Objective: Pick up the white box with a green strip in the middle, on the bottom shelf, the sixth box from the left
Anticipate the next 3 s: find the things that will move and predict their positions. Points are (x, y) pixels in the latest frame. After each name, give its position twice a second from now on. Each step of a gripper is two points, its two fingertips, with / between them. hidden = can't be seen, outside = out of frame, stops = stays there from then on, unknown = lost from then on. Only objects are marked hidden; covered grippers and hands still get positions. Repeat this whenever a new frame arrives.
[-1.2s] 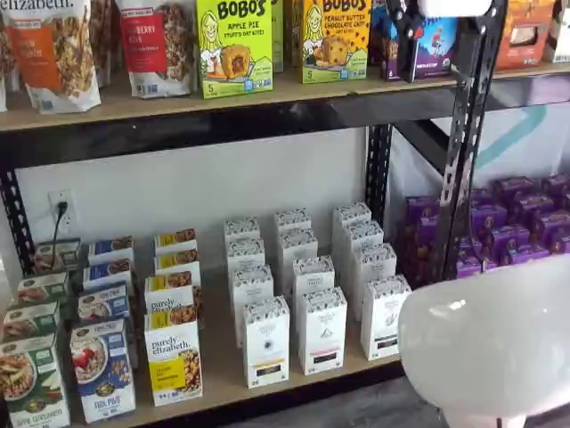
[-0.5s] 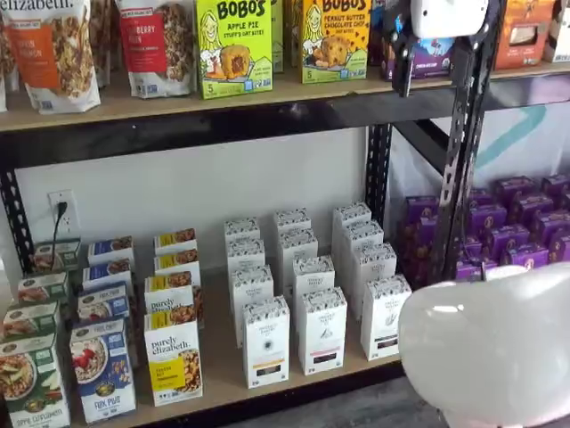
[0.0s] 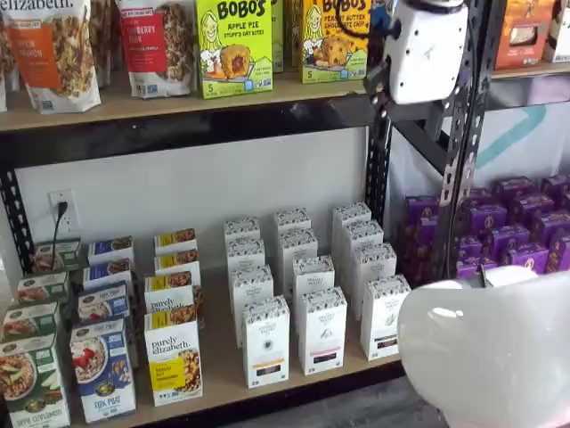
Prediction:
robot gripper: (377, 145)/(435, 141) (374, 191)/(426, 189) (370, 252)/(418, 243) (358, 285)/(403, 282) (344, 305)/(384, 299) (345, 307)/(381, 299) (348, 292)/(383, 287)

